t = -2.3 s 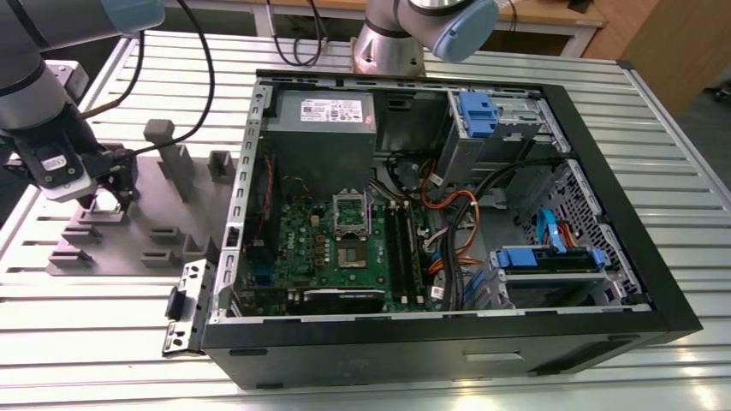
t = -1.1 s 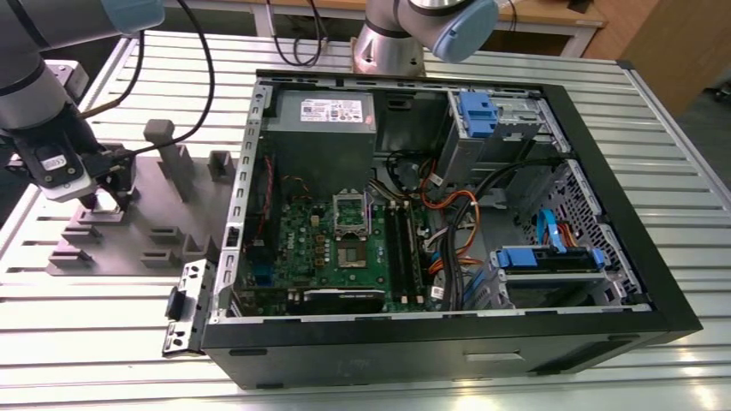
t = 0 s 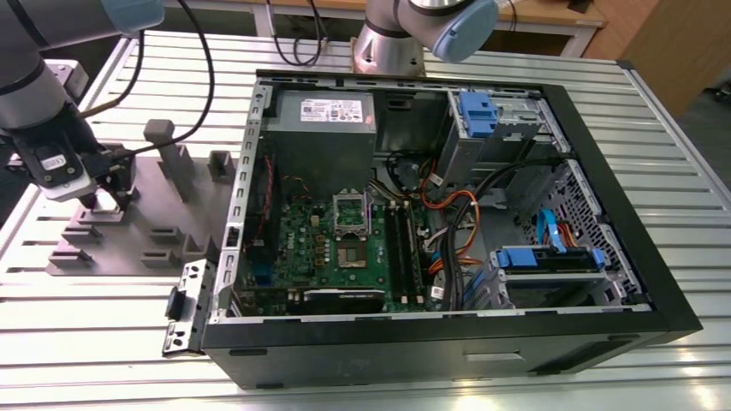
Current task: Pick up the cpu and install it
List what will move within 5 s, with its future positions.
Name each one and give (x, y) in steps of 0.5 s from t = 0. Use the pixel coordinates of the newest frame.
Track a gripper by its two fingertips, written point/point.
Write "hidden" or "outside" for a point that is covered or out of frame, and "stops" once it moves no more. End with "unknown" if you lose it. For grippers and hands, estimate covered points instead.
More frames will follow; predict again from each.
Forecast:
silver square CPU: (106, 202) (105, 200) (103, 197) (101, 195) (97, 191) (95, 189) (93, 187) stops
gripper: (130, 210)/(102, 211) (129, 208)/(101, 209) (128, 206)/(99, 207) (126, 203)/(97, 204) (124, 201)/(94, 202) (122, 198)/(92, 199) (120, 197)/(91, 198) stops

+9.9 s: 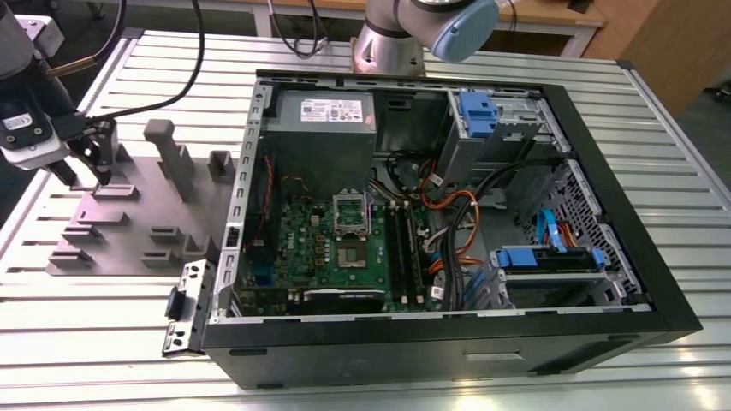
silver square CPU: (85, 177) (85, 175) (84, 174) (82, 172) (81, 171) (80, 170) (78, 168) (77, 166) stops
gripper: (112, 188)/(81, 188) (112, 187)/(81, 188) (111, 186)/(80, 187) (110, 185)/(79, 186) (108, 182)/(77, 183) (107, 181)/(76, 182) (106, 179)/(74, 180) (104, 177)/(72, 178) stops

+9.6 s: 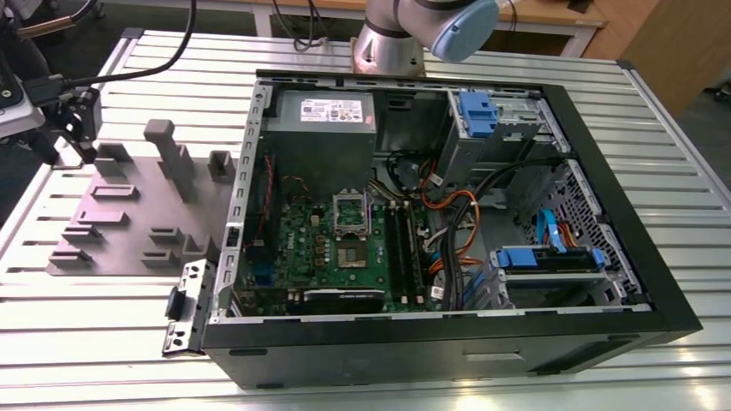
silver square CPU: (69, 155) (71, 155) (71, 154) (68, 151) (65, 147) (63, 144) (60, 141) (58, 139) stops
gripper: (96, 167)/(63, 168) (97, 167)/(64, 168) (100, 167)/(66, 168) (97, 164)/(63, 164) (93, 159)/(59, 159) (90, 156)/(56, 156) (88, 153)/(53, 153) (86, 149)/(51, 150) stops

